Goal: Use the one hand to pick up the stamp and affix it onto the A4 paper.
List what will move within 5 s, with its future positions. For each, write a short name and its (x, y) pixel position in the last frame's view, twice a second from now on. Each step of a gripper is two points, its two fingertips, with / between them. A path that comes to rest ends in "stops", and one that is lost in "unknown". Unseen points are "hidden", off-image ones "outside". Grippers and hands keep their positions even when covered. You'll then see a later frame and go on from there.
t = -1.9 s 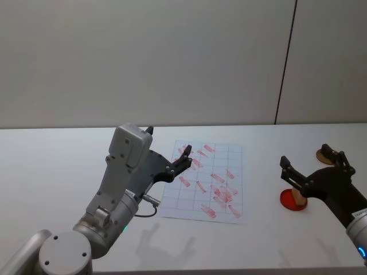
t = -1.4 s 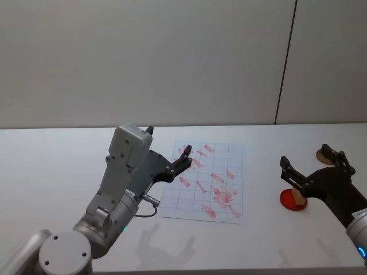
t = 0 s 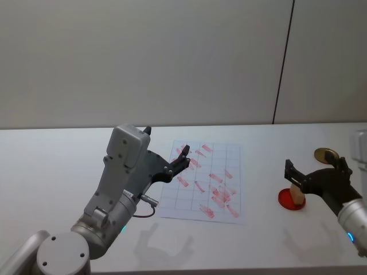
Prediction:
wooden stamp: (297, 194) (297, 194) (297, 194) (298, 194) (299, 194) (299, 195) (301, 197) (293, 182) (281, 163) (264, 159) (241, 166)
robot's right gripper: (288, 164)/(325, 156) (291, 172)/(326, 166) (290, 181)/(324, 176) (287, 186)/(320, 184) (286, 190)/(308, 188) (291, 193)/(299, 192) (295, 198)/(302, 197) (295, 190)/(302, 190) (280, 160)/(288, 159) (253, 155)/(260, 153) (231, 166)/(237, 164)

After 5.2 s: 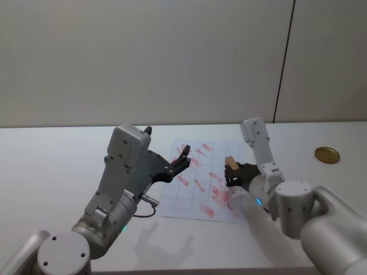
wooden stamp: (232, 168) (232, 174) (233, 179) (234, 183) (235, 186) (237, 184) (239, 180) (236, 168) (234, 138) (251, 128) (278, 145)
robot's right gripper: (227, 168)/(233, 166) (224, 172)/(231, 170) (227, 179)/(233, 177) (228, 184)/(235, 182) (230, 188)/(237, 186) (233, 186)/(239, 184) (234, 181)/(240, 180) (231, 167)/(237, 166) (225, 130)/(232, 129) (244, 123)/(252, 121) (274, 144)/(281, 143)

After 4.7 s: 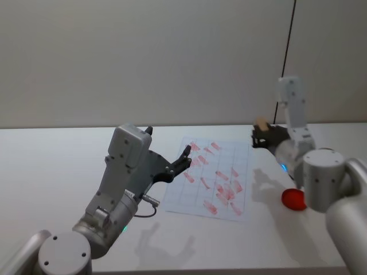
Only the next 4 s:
wooden stamp: (262, 131) (288, 155) (305, 177) (303, 188) (298, 191) (297, 192) stops
robot's right gripper: (256, 129)/(264, 127) (285, 154)/(292, 153) (300, 178)/(308, 176) (297, 188)/(304, 187) (289, 190)/(299, 188) (279, 184)/(304, 180) (277, 162)/(310, 156) (280, 146)/(315, 139) unknown

